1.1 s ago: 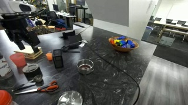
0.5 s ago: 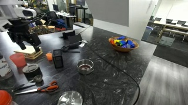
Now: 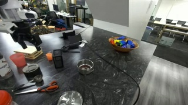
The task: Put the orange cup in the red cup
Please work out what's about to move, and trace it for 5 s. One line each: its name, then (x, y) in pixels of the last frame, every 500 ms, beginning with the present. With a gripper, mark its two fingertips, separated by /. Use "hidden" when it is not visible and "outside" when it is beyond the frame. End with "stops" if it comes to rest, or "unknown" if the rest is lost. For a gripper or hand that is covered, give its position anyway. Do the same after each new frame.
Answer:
small orange cup: (49, 57) (49, 57) (49, 57) (49, 57) (49, 57) (49, 57) (49, 57) (49, 54) (37, 45) (18, 41) (11, 45)
gripper: (39, 50)/(26, 48) (40, 50)/(27, 48) (45, 49)/(32, 49) (48, 52)/(37, 51) (51, 53)/(40, 53) (53, 55)/(42, 55) (53, 57)/(43, 57) (51, 53)/(47, 53) (44, 46)/(39, 46) (19, 35)/(12, 34) (13, 47)/(5, 47)

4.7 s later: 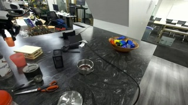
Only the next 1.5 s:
small orange cup: (10, 42) (13, 48) (15, 54) (18, 59)
gripper: (14, 40)/(7, 39) (13, 51)/(6, 51) (19, 52)/(12, 53) (22, 53)/(11, 53)

